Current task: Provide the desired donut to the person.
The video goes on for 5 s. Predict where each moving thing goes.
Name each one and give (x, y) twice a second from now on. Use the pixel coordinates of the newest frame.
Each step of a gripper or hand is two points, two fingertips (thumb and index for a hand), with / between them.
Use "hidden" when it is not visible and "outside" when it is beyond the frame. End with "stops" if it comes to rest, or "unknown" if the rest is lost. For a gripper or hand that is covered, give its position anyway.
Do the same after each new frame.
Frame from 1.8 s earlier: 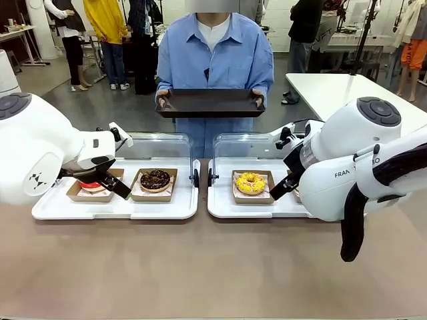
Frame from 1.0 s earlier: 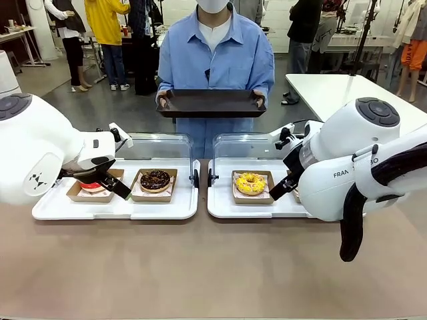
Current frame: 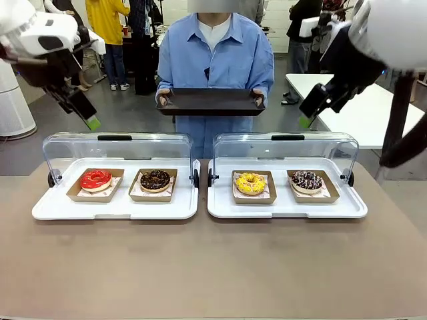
black serving tray: (210, 102) (210, 102) (210, 102) (209, 103) (209, 103) (211, 103) (211, 103) (206, 103) (204, 101) (204, 99) (201, 96)
hand on the left: (169, 91)/(165, 104) (169, 91)/(164, 104) (168, 91)/(163, 105) (167, 90)/(162, 105) (167, 91)/(162, 105) (171, 93)/(164, 106) (171, 93)/(163, 106) (166, 93)/(159, 106) (165, 92)/(157, 105) (164, 90)/(156, 103) (160, 87)/(152, 100)
hand on the right: (254, 90)/(258, 104) (253, 90)/(257, 104) (252, 90)/(257, 105) (252, 91)/(256, 106) (252, 91)/(257, 106) (255, 91)/(259, 106) (254, 92)/(259, 106) (255, 87)/(258, 104) (280, 79)/(285, 96) (315, 105)/(325, 117) (318, 108)/(329, 122)
robot's left gripper: (96, 129)/(75, 114) (94, 124)/(73, 109) (94, 115)/(75, 106) (52, 71)/(63, 72) outside/(23, 74) outside/(14, 84) outside/(8, 84) stops
robot's right gripper: (332, 112)/(303, 125) (335, 105)/(305, 118) (333, 108)/(309, 112) (385, 75)/(406, 63) (422, 101)/outside outside outside stops

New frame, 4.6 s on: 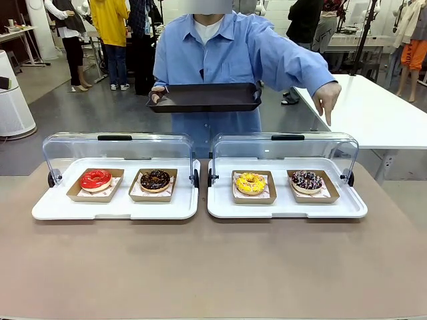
hand on the left: (164, 89)/(156, 102) (159, 86)/(151, 100) (155, 88)/(147, 103) (155, 89)/(147, 103) (159, 89)/(151, 102) (161, 88)/(153, 102) stops
hand on the right: (320, 114)/(330, 125) (317, 107)/(329, 121) (311, 104)/(322, 121) (311, 102)/(323, 119) (313, 99)/(322, 118) (312, 100)/(319, 118) (311, 102)/(316, 123) (310, 103)/(316, 125) stops
robot's right gripper: outside outside outside outside (409, 112)/(426, 121) (361, 143)/(378, 165) (351, 162)/(365, 186) (349, 161)/(363, 185) (346, 168)/(360, 191) (335, 181)/(347, 203) (330, 184)/(340, 206)

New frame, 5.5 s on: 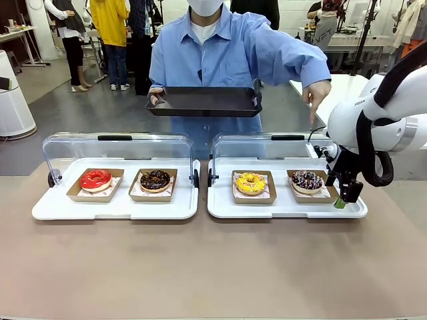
white-drizzled chocolate donut in paper box: (312, 185) (312, 185) (312, 185) (313, 185) (313, 185) (318, 179) (324, 167) (331, 156) (326, 114) (320, 115) (321, 114)
black serving tray: (204, 101) (204, 102) (204, 102) (204, 102) (204, 103) (205, 103) (206, 102) (208, 102) (209, 102) (207, 104) (204, 118)
hand on the left: (162, 90)/(155, 104) (162, 90)/(155, 104) (162, 91)/(155, 105) (162, 91)/(155, 105) (162, 91)/(154, 105) (163, 91)/(155, 105) (164, 92)/(156, 104) (165, 92)/(157, 104) (165, 92)/(158, 104) (159, 94)/(153, 107) (149, 105)/(144, 122)
hand on the right: (306, 102)/(312, 125) (307, 102)/(312, 124) (307, 102)/(313, 124) (308, 102)/(314, 123) (309, 102)/(315, 123) (296, 100)/(302, 119) (275, 96)/(281, 112) (254, 93)/(260, 105) (255, 92)/(261, 105) (257, 93)/(263, 107) (258, 103)/(266, 121)
robot's right gripper: (329, 187)/(338, 208) (328, 188)/(337, 208) (327, 195)/(332, 206) (327, 196)/(331, 206) (329, 202)/(330, 202) (331, 201)/(331, 202) (345, 191)/(345, 191) (364, 164)/(364, 164) (349, 120)/(349, 120) (340, 121)/(341, 121) (342, 119)/(342, 119)

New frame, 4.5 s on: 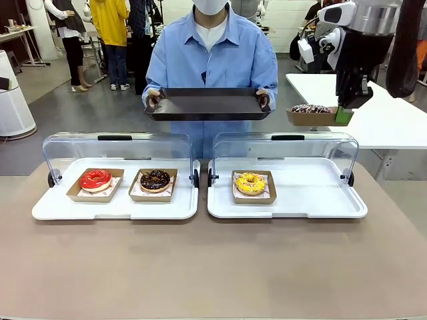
white-drizzled chocolate donut in paper box: (320, 115) (321, 114) (321, 114) (321, 114) (321, 114) (320, 113) (291, 95) (251, 87) (244, 96) (243, 107) (242, 112)
black serving tray: (207, 104) (204, 118) stops
hand on the left: (159, 94)/(153, 107) (149, 105)/(144, 122) stops
hand on the right: (257, 93)/(263, 107) (258, 103)/(266, 121) (259, 103)/(268, 122) (261, 104)/(269, 124) (260, 103)/(268, 124) stops
robot's right gripper: (340, 121)/(341, 121) (342, 119)/(342, 119) (342, 119)/(342, 119) (342, 119)/(342, 119) (342, 119)/(342, 119) (342, 119)/(342, 119) (315, 98)/(315, 98) (265, 92)/(265, 92) (256, 99)/(256, 100) (260, 114)/(260, 114) (255, 114)/(258, 123)

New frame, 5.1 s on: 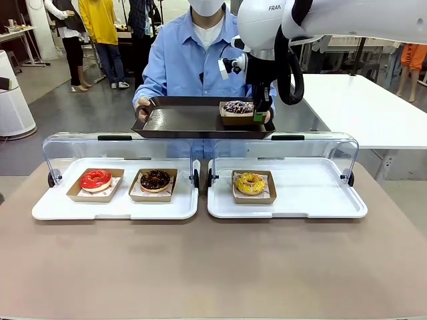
white-drizzled chocolate donut in paper box: (242, 113) (240, 115) (239, 115) (239, 114) (240, 110) (241, 101) (239, 104) (239, 106) stops
black serving tray: (204, 117) (202, 118) (201, 119) (201, 118) (203, 114) (206, 105) (207, 108) (207, 110) stops
hand on the left: (149, 103)/(143, 120) (148, 105)/(142, 121) (146, 106)/(140, 122) (146, 105)/(140, 122) (149, 102)/(143, 118) (153, 94)/(149, 108) (161, 99)/(157, 110) (164, 98)/(158, 112) (167, 98)/(160, 115) stops
hand on the right: (260, 102)/(266, 121) (258, 103)/(266, 122) (257, 104)/(264, 122) (258, 103)/(264, 121) (258, 99)/(264, 115) (257, 92)/(263, 107) (254, 96)/(259, 109) (254, 98)/(258, 112) stops
robot's right gripper: (255, 112)/(259, 124) (254, 107)/(260, 123) (254, 106)/(260, 123) (263, 104)/(271, 120) (309, 103)/(324, 120) (331, 114)/(347, 134) (329, 114)/(346, 134) (329, 114)/(346, 134) (336, 110)/(351, 129) (385, 85)/(403, 101) outside

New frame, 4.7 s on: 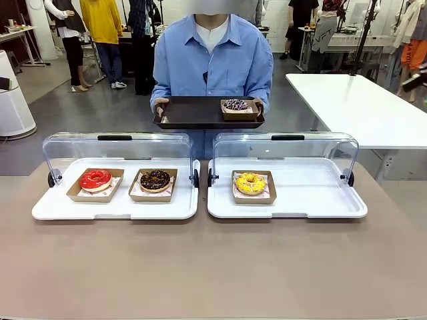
white-drizzled chocolate donut in paper box: (239, 109) (240, 110) (239, 111) (238, 112) (236, 112) (234, 112) (230, 113) (226, 114) (227, 114) (230, 115) (235, 115)
black serving tray: (209, 113) (209, 113) (208, 113) (207, 114) (204, 114) (201, 114) (197, 114) (194, 115) (195, 115) (198, 115) (202, 114)
hand on the left: (168, 100)/(161, 115) (169, 100)/(161, 116) (168, 101)/(160, 116) (167, 101)/(159, 116) (166, 100)/(158, 115) (164, 99)/(155, 114) (160, 100)/(151, 115) (156, 101)/(147, 116) (156, 101)/(148, 117) (160, 101)/(151, 116) (165, 99)/(156, 114)
hand on the right: (254, 100)/(259, 115) (254, 101)/(259, 115) (259, 92)/(263, 99) (264, 84)/(267, 83) (265, 93)/(265, 98) (264, 112)/(260, 130) (260, 116)/(254, 135) (258, 116)/(250, 135) (259, 115)/(252, 135) (259, 114)/(254, 134) (263, 112)/(257, 131)
robot's right gripper: (405, 90)/(426, 105) outside outside outside outside outside outside outside outside outside (363, 132)/(380, 151)

